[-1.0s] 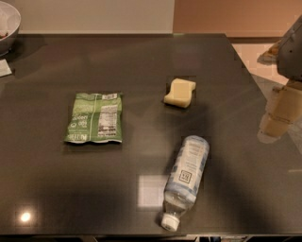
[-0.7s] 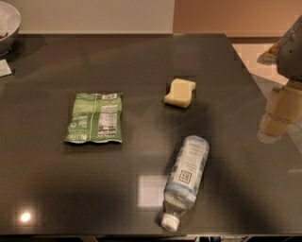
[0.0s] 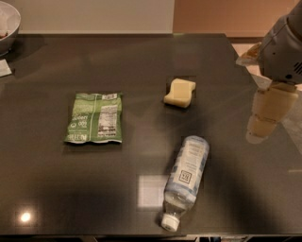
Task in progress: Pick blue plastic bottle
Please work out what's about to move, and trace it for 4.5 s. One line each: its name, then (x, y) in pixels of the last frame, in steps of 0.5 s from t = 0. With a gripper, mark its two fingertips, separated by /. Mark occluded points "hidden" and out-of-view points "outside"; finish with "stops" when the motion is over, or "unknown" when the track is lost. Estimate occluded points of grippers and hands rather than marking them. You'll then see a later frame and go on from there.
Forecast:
blue plastic bottle: (185, 180) (185, 180) (185, 180) (185, 180) (185, 180) (185, 179) (184, 179) (185, 163) (190, 136) (193, 107)
robot gripper: (237, 62)/(252, 142) (211, 72)/(242, 155) (182, 89)/(234, 173) (159, 114)/(226, 187) (149, 134)/(224, 196) (150, 151)/(219, 199) (163, 168)/(201, 192) (169, 152)/(202, 176) (176, 129)/(205, 151) (180, 98)/(210, 122)

